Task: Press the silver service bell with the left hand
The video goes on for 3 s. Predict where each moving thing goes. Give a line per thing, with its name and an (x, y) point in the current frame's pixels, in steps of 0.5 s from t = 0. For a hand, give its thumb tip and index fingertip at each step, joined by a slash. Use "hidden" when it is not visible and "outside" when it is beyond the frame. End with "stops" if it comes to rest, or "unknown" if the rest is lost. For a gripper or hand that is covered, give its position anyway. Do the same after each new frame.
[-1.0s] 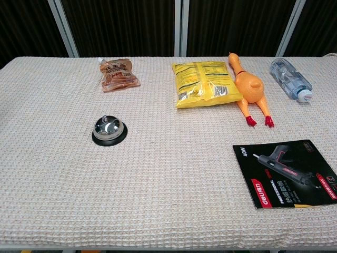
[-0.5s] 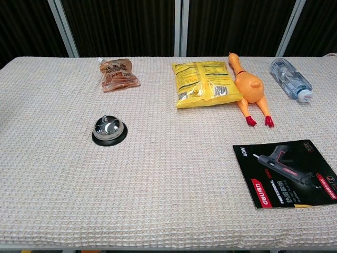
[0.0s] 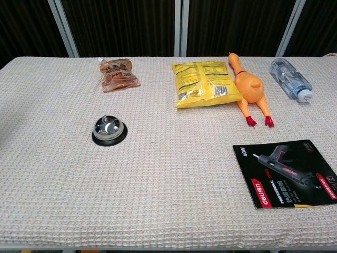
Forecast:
left robot hand: outside (41, 98)/(56, 61) (114, 115)/(125, 83) (133, 129)/(138, 102) (125, 144)/(129, 113) (128, 148)/(132, 115) (128, 146)/(132, 114)

